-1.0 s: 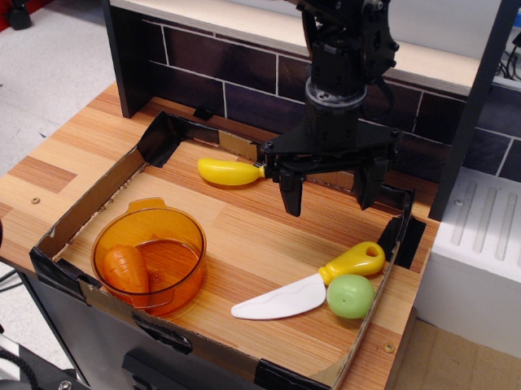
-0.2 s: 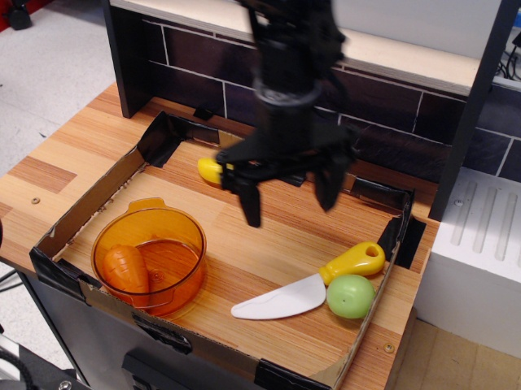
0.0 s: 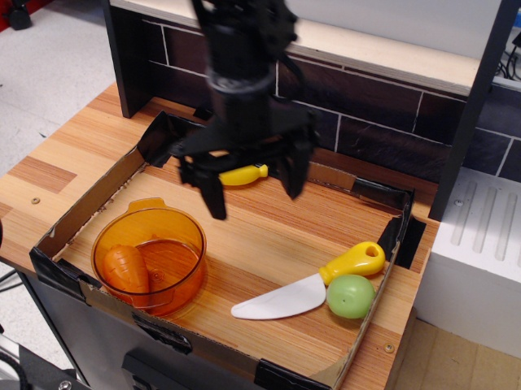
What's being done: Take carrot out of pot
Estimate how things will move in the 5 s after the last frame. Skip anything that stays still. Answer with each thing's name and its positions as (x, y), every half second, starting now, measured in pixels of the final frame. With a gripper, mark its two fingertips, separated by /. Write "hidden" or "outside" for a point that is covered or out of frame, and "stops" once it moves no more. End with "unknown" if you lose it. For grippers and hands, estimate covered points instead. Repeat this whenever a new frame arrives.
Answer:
orange toy carrot: (128, 275) (128, 275) (128, 275) (131, 274) (137, 272) (140, 272) (145, 272) (147, 233) (200, 193) (266, 195) (293, 215)
black robot gripper: (220, 219)/(294, 197) (156, 238)/(234, 219) (93, 257)/(175, 241) (100, 267)/(179, 250) (108, 284)/(185, 264) (111, 288)/(183, 268) (119, 290)/(174, 274) (122, 250)/(179, 231) (178, 214)/(230, 189) (245, 213)/(289, 193) (274, 232)/(313, 214)

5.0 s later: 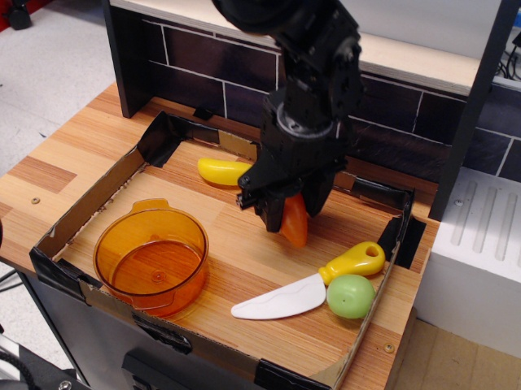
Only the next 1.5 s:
orange toy carrot: (293, 215) (291, 217) (288, 219) (273, 222)
black robot gripper: (274, 232)/(313, 214) (273, 235)/(318, 217) (272, 239)/(323, 219) (271, 209)/(324, 186)

